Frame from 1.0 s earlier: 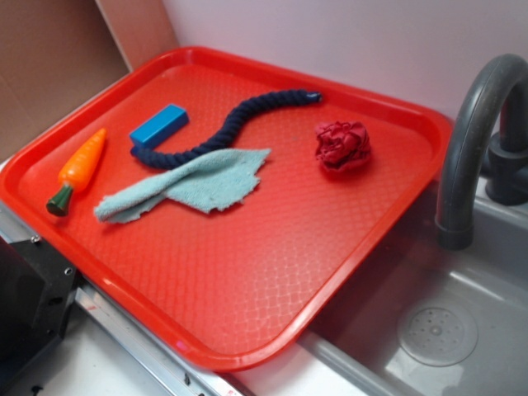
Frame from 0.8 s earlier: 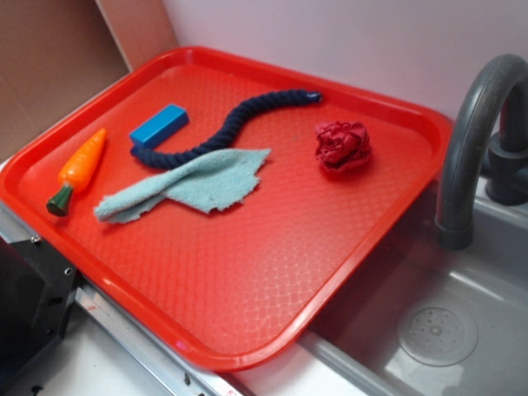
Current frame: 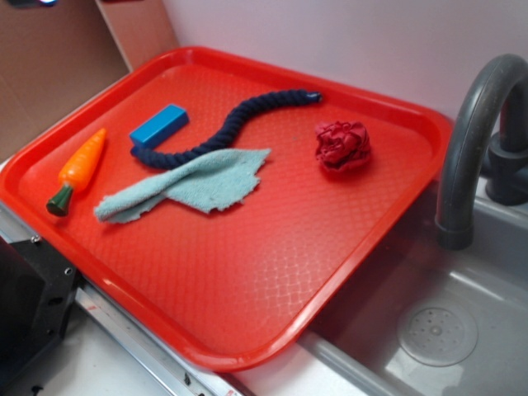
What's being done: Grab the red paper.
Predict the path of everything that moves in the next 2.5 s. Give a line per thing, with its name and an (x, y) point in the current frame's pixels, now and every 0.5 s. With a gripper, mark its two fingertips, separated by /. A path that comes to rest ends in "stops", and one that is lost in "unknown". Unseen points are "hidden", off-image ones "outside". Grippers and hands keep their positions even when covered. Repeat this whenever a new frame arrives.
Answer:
crumpled red paper: (342, 146) (342, 146) (342, 146) (342, 145) (338, 142) (319, 138)
black robot gripper: (47, 3)/(109, 1) (195, 46)/(253, 48) (294, 104)/(346, 110) (301, 140)/(350, 150) (311, 148)/(355, 160) (299, 148)/(331, 158)

